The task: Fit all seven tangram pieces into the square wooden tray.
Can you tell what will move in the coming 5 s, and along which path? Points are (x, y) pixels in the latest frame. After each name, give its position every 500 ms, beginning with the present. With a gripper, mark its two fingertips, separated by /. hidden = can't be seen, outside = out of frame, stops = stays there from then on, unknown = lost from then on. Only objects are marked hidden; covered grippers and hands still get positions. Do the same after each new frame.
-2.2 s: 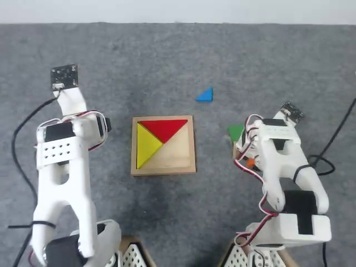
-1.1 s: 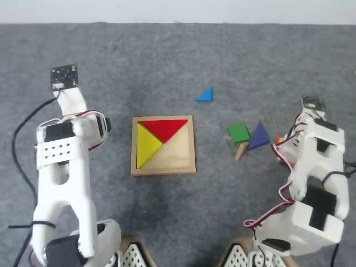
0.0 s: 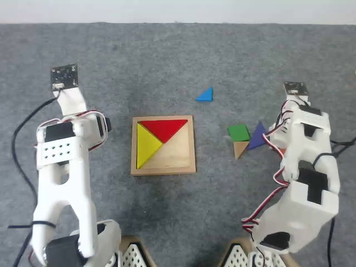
square wooden tray: (163, 145) (163, 145) (163, 145) (163, 145) (163, 145) (162, 145) (160, 146) (158, 146) (155, 146) stops
large red triangle: (163, 129) (163, 129) (163, 129) (163, 129) (163, 129) (161, 129) (160, 129) (157, 129) (155, 129) stops
large yellow triangle: (147, 145) (147, 145) (147, 145) (147, 145) (147, 145) (145, 145) (144, 146) (141, 146) (138, 146) stops
orange parallelogram: (284, 149) (253, 144) (201, 138) (185, 134) (181, 135) (179, 136) (177, 135) (175, 135) (171, 136) stops
right gripper: (278, 147)/(291, 149) (247, 141)/(260, 145) (195, 133)/(207, 139) (180, 130)/(192, 137) (176, 131)/(187, 138) (174, 132)/(185, 139) (171, 131)/(183, 138) (169, 132)/(181, 138) (166, 132)/(178, 138) (164, 132)/(177, 138) (156, 135)/(171, 140)

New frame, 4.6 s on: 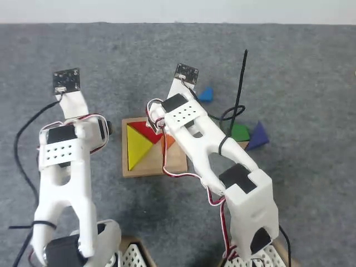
square wooden tray: (154, 146) (154, 146) (168, 144) (171, 144) stops
large red triangle: (154, 130) (154, 130) (164, 128) (167, 127) stops
large yellow triangle: (137, 146) (137, 146) (150, 147) (154, 147) stops
orange parallelogram: (169, 137) (169, 137) (181, 134) (185, 133) stops
right gripper: (164, 132)/(177, 137) (154, 136)/(169, 141) (176, 126)/(190, 132) (208, 124)/(222, 130) (233, 125)/(248, 130) (248, 127)/(264, 130) (245, 127)/(260, 128) (236, 126)/(251, 123) (234, 134)/(249, 134) (231, 142)/(247, 145) (235, 141)/(248, 145)

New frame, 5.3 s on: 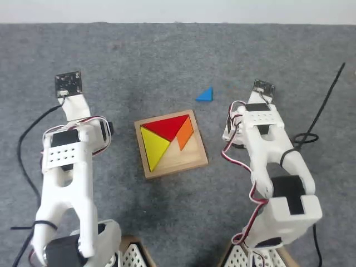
small tan triangle: hidden hidden (246, 134) hidden hidden hidden hidden hidden hidden (237, 139) (235, 139)
right gripper: (238, 140)/(249, 143) (248, 130)/(258, 134) (263, 124)/(275, 129) (247, 130)/(260, 130) (235, 141)/(249, 133) (237, 141)/(251, 134) (238, 136)/(254, 132) (239, 131)/(255, 127) (236, 133)/(251, 132) (234, 135)/(246, 137) (223, 138)/(231, 138)

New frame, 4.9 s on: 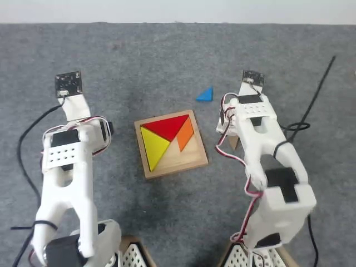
small tan triangle: (235, 139) hidden hidden hidden hidden hidden hidden hidden (171, 156) hidden hidden
right gripper: (234, 136)/(241, 137) (181, 143)/(189, 140) (176, 146)/(184, 143) (177, 152)/(183, 147) (175, 155)/(180, 149) (168, 152)/(172, 146) (169, 151)/(173, 145) (176, 149)/(180, 143) (178, 146)/(183, 141) (175, 148)/(180, 144) (170, 159)/(175, 154)

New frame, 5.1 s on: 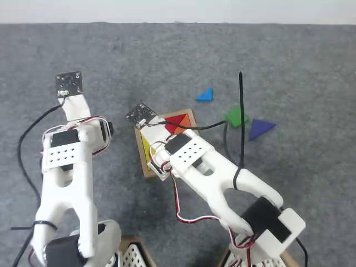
square wooden tray: (170, 144) (171, 133) (171, 133) (173, 133) (175, 131) (175, 131) (176, 132) (178, 134) (181, 139) (183, 144) (185, 147)
large red triangle: (165, 126) (168, 117) (168, 117) (169, 116) (171, 115) (171, 115) (172, 116) (176, 118) (180, 123) (183, 128) (186, 132)
large yellow triangle: (152, 146) (154, 135) (154, 135) (156, 134) (158, 132) (158, 132) (158, 133) (161, 134) (164, 139) (166, 143) (169, 146)
orange parallelogram: (184, 132) (186, 123) hidden hidden hidden (189, 121) (190, 122) (193, 126) (196, 132) (200, 138) (202, 143)
small tan triangle: hidden hidden hidden hidden hidden (180, 130) (181, 131) (183, 134) (185, 141) (188, 147) (190, 152)
left gripper: (82, 138)/(89, 137) (82, 138)/(89, 137) (82, 138)/(89, 137) (82, 138)/(89, 137) (82, 138)/(89, 137) (82, 138)/(89, 137) (83, 138)/(89, 137) (86, 139)/(92, 138) (96, 140)/(103, 140) (106, 141)/(113, 141) (122, 142)/(128, 142)
right gripper: (169, 161)/(174, 156) (173, 150)/(178, 145) (174, 144)/(179, 140) (175, 138)/(181, 135) (185, 127)/(191, 125) (201, 118)/(207, 116) (203, 135)/(209, 134) (205, 144)/(211, 143) (225, 149)/(231, 148) (244, 154)/(251, 154) (261, 160)/(268, 159)

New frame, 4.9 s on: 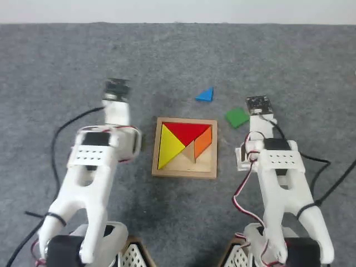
small tan triangle: (190, 152) (190, 152) (190, 152) (190, 152) (191, 152) (190, 152) (188, 152) (188, 153) (185, 156) stops
left gripper: (115, 142)/(121, 142) (150, 140)/(155, 143) (185, 139)/(190, 143) (188, 137)/(192, 141) (192, 134)/(196, 138) (187, 135)/(192, 139) (187, 133)/(192, 137) (192, 136)/(196, 140) (191, 135)/(195, 139) (197, 118)/(201, 122) (190, 131)/(194, 135)
right gripper: (260, 159)/(266, 158) (268, 164)/(274, 164) (275, 169)/(282, 169) stops

